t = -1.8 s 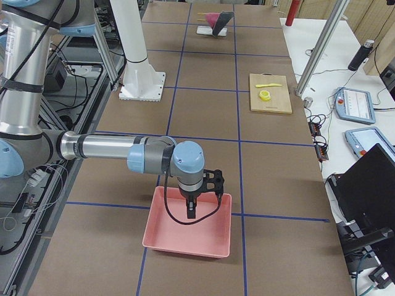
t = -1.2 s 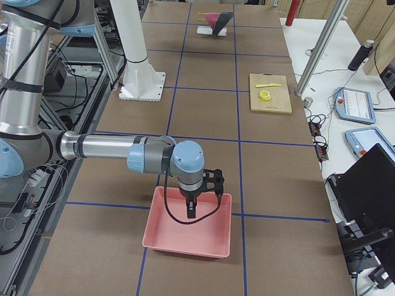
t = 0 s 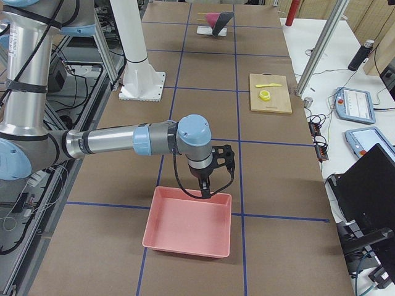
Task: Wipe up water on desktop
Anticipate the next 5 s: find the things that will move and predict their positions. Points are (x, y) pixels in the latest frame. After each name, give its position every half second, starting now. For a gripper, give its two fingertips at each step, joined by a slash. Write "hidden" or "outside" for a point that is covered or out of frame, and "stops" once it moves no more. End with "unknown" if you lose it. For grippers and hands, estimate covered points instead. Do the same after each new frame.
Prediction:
robot's left gripper: outside outside outside outside (227, 3)/(226, 6) (222, 11)/(221, 14) (221, 14)/(220, 16) (223, 14)/(222, 16) stops

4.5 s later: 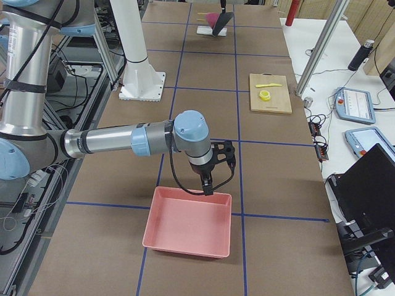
pink and grey cloth: (218, 21) (219, 21) (219, 21) (219, 21) (220, 19) (226, 12) (230, 16) (234, 22) (237, 29) (236, 35) (234, 42)
robot's left gripper: (222, 17)/(221, 18) (222, 17)/(221, 18) (222, 18)/(221, 19) (221, 19)/(221, 19) (221, 16)/(221, 16) (226, 7)/(226, 7) (234, 6)/(234, 6) (239, 16)/(239, 16) (240, 22)/(240, 22) (239, 29)/(240, 29) (238, 36)/(238, 36)
robot's right gripper: (207, 170)/(210, 192) (207, 170)/(210, 192) (207, 170)/(210, 192) (207, 170)/(210, 192) (207, 170)/(210, 192) (207, 167)/(211, 188) (210, 153)/(213, 175) (218, 125)/(219, 145) (231, 98)/(230, 116) (230, 78)/(229, 93) (222, 64)/(223, 77)

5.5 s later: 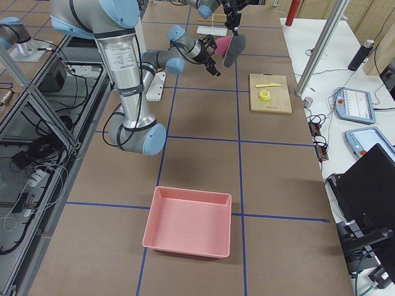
pink and grey cloth: (231, 48) (228, 48) (226, 47) (223, 47) (221, 47) (221, 47) (220, 47) (221, 47) (221, 47) (220, 57) (217, 69)
robot's left gripper: (234, 39)/(234, 39) (232, 39)/(232, 39) (230, 37)/(230, 37) (225, 36)/(225, 36) (222, 38)/(222, 38) (221, 38)/(221, 37) (221, 37)/(221, 37) (221, 37)/(221, 37) (223, 38)/(223, 38) (226, 37)/(227, 37) (229, 36)/(234, 31)
robot's right gripper: (215, 65)/(219, 75) (212, 63)/(217, 71) (211, 61)/(216, 69) (211, 60)/(216, 69) (212, 61)/(216, 68) (214, 63)/(216, 66) (215, 64)/(216, 64) stops

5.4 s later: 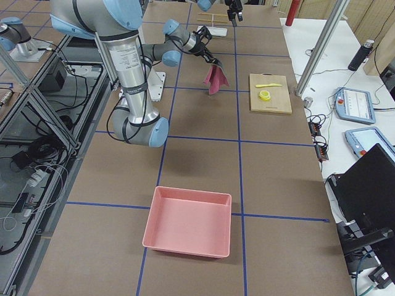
pink and grey cloth: (215, 78) (220, 79) (225, 81) (226, 83) (226, 85) (225, 93) (224, 102) (224, 110) (226, 118) (230, 125) (228, 116)
robot's left gripper: (234, 30)/(239, 25) (242, 21)/(244, 20) (244, 10)/(243, 14) outside/(235, 6) outside outside stops
robot's right gripper: (217, 63)/(217, 63) (222, 64)/(222, 64) (226, 65)/(227, 66) (228, 68)/(228, 68) (228, 69)/(228, 70) (227, 72)/(227, 72) (224, 86)/(224, 86) (228, 105)/(228, 105) (233, 124)/(233, 124) (233, 139)/(233, 139) (236, 118)/(236, 118)

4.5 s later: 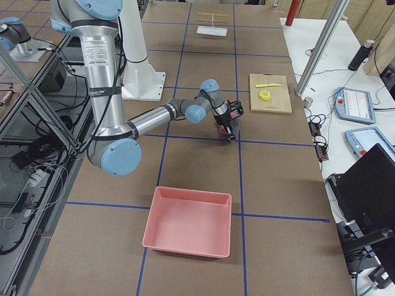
pink and grey cloth: (230, 125) (228, 115) (227, 105) (225, 95) (225, 96) (225, 98) (228, 113) (231, 125) (230, 114) (230, 104) (230, 94)
robot's right gripper: (233, 139)/(233, 139) (236, 116)/(236, 116) (229, 93)/(229, 93) (226, 77)/(226, 78) (225, 80)/(225, 80) (230, 97)/(230, 97) (232, 125)/(232, 125) (234, 137)/(234, 137) (235, 109)/(235, 109) (226, 83)/(226, 83) (227, 69)/(227, 69)

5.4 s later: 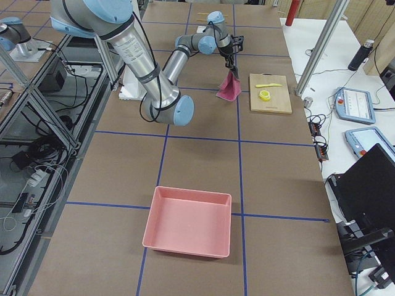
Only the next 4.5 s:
pink and grey cloth: (230, 87) (229, 107) (228, 127) (214, 162) (202, 193) (202, 200) (201, 207) (202, 215) (204, 226) (204, 225)
robot's right gripper: (234, 71)/(234, 71) (240, 84)/(240, 84) (231, 109)/(231, 109) (209, 147)/(209, 148) (197, 180)/(197, 180) (191, 205)/(191, 205) (194, 224)/(195, 224) (202, 234)/(202, 234) (206, 226)/(210, 236) (215, 208)/(225, 231)

